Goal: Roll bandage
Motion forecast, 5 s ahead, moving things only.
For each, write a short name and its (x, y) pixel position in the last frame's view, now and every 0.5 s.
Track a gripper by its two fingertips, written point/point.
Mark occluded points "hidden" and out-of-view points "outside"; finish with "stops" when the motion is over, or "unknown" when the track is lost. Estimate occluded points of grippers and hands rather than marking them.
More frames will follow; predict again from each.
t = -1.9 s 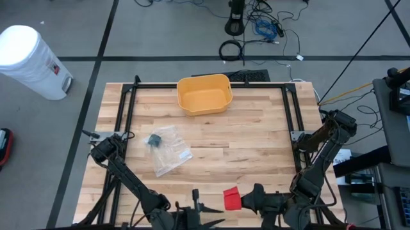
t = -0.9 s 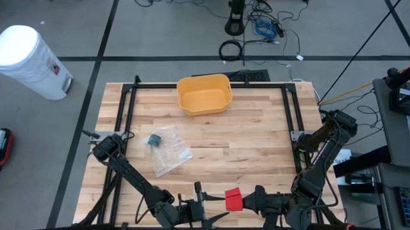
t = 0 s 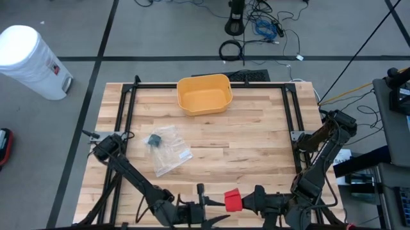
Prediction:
red bandage roll: (233, 201) (233, 200) (232, 199) (225, 199) (226, 196) (226, 199) (225, 203) (224, 204) (225, 204) (226, 203) (227, 202)
robot's left gripper: (228, 206)/(229, 216) (231, 205)/(231, 211) (230, 206)/(230, 207) (222, 201)/(222, 202) (221, 197)/(220, 196) (218, 207)/(218, 206) (220, 203)/(220, 202) (221, 202)/(220, 202) (221, 202)/(220, 202) (221, 202)/(221, 202) (225, 200)/(224, 200)
robot's right gripper: (235, 204)/(235, 204) (235, 204)/(235, 204) (235, 206)/(234, 203) (238, 206)/(237, 199) (239, 207)/(237, 199) (232, 202)/(231, 194) (236, 216)/(233, 207) (234, 213)/(231, 204) (235, 208)/(233, 199) (247, 217)/(244, 209) (243, 213)/(241, 206)

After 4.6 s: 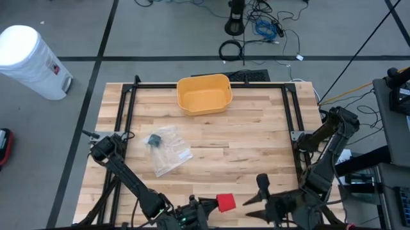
red bandage roll: (226, 203) (227, 201) (228, 200) (229, 199) (230, 199) (230, 200) (231, 201) (231, 199) (229, 186) (228, 192) (228, 198)
robot's left gripper: (222, 201)/(221, 201) (225, 200)/(225, 200) (225, 199)/(225, 200) (226, 199)/(226, 200) (226, 201)/(226, 202) (226, 201)/(226, 202) (227, 203)/(227, 204) (227, 200)/(227, 201) (228, 188)/(228, 189) (225, 195)/(225, 195) (224, 200)/(223, 199)
robot's right gripper: (246, 214)/(243, 206) (245, 218)/(244, 213) (232, 215)/(232, 216) (233, 217)/(233, 218) (228, 209)/(229, 211) (228, 209)/(228, 210) (229, 211)/(229, 211) (233, 216)/(233, 216) (233, 216)/(233, 216) (242, 195)/(243, 193) (246, 208)/(245, 198)

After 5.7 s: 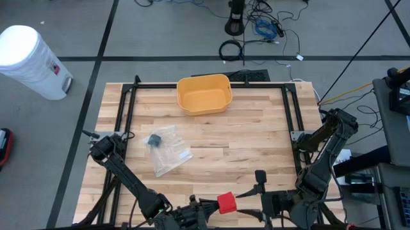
robot's right gripper: (237, 208)/(236, 197) (235, 214)/(232, 202) (235, 216)/(233, 207) (229, 214)/(228, 210) (232, 215)/(232, 215) (233, 216)/(233, 216) (232, 214)/(232, 214) (233, 218)/(232, 214) (240, 229)/(238, 222) (228, 221)/(227, 218) (232, 218)/(233, 217)

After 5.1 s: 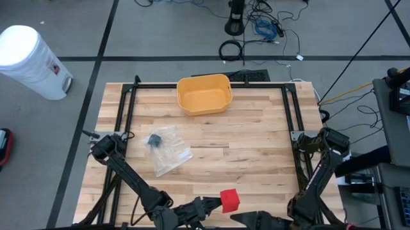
robot's right gripper: (231, 216)/(231, 215) (229, 211)/(229, 211) (228, 210)/(228, 210) (231, 214)/(231, 214) (231, 213)/(231, 213) (228, 208)/(228, 208) (227, 209)/(227, 208) (227, 209)/(227, 208) (229, 211)/(229, 210) (224, 220)/(224, 219) (220, 214)/(220, 213)

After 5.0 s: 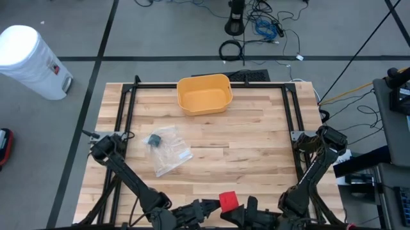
red bandage roll: (229, 202) (228, 203) (228, 204) (228, 205) (228, 207) (228, 212) (229, 219) (231, 219) (233, 217) (232, 217) (227, 226)
robot's left gripper: (225, 203)/(224, 203) (224, 207)/(224, 207) (224, 208)/(224, 208) (224, 208)/(224, 208) (224, 209)/(223, 209) (225, 223)/(225, 223) (226, 223)/(225, 223) (227, 223)/(227, 224) (230, 222)/(230, 223) (230, 219)/(230, 220) outside
robot's right gripper: (220, 214)/(220, 213) (221, 214)/(221, 213) (230, 223)/(230, 221) (226, 214)/(226, 213) (234, 214)/(234, 213) (253, 201)/(254, 198) (245, 207)/(246, 201) (243, 219)/(244, 217) (239, 222)/(240, 224) (243, 229)/outside outside

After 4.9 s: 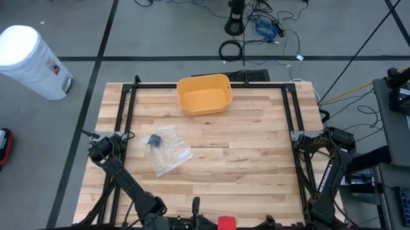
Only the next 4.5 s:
robot's left gripper: (224, 229)/outside (224, 229)/outside (225, 229)/outside outside (221, 229)/outside outside (222, 229)/outside (222, 229)/outside (222, 224)/outside (203, 222)/outside
robot's right gripper: outside (236, 229)/outside (234, 228)/outside (234, 227)/outside (235, 228)/outside (232, 227)/outside (228, 225)/outside (225, 229)/outside (226, 229)/outside outside

